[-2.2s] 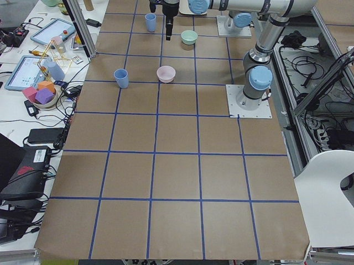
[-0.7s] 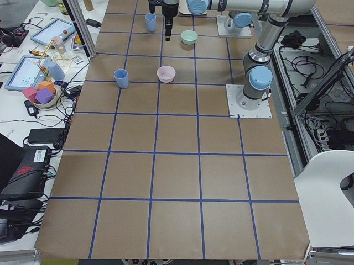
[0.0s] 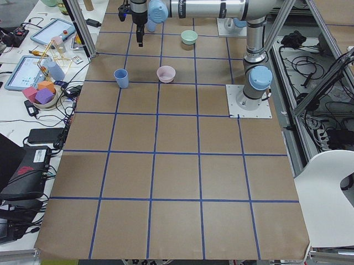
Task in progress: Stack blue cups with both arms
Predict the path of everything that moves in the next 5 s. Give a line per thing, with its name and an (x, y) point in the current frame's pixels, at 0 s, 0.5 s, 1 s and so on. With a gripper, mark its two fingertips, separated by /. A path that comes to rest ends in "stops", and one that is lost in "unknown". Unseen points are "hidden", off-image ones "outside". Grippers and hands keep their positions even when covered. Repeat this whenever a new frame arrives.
blue cup: (122, 78) (122, 78) (122, 78) (123, 75) (125, 70) (131, 62) (144, 52) (160, 50) (175, 49) (183, 50) (187, 50)
left gripper: (141, 47)/(141, 44) (131, 59)/(132, 57) (122, 72)/(123, 69) (121, 71)/(122, 69) (124, 65)/(124, 63) (130, 56)/(130, 54) (142, 46)/(142, 44) (159, 44)/(159, 42) (174, 43)/(174, 42) (181, 44)/(181, 42) (185, 44)/(185, 42)

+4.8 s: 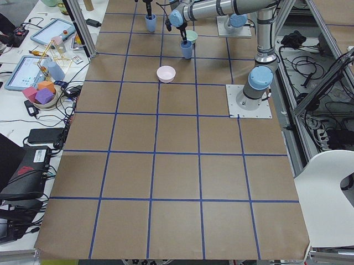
blue cup: (150, 22) (152, 20) (154, 17) (159, 17) (170, 19) (179, 23) (186, 33) (190, 40) (190, 43) stops
left gripper: (185, 44)/(185, 43) (185, 43)/(185, 41) (185, 42)/(185, 39) (182, 40)/(182, 38) (173, 39)/(173, 36) (165, 38)/(165, 36) (166, 40)/(166, 38) stops
right gripper: (150, 18)/(150, 16) (151, 15)/(152, 13) (153, 12)/(153, 10) (158, 11)/(158, 9) (168, 14)/(168, 12) (178, 17)/(178, 15) (185, 27)/(185, 25) (189, 34)/(189, 32) (189, 36)/(189, 34) (190, 37)/(190, 35) outside

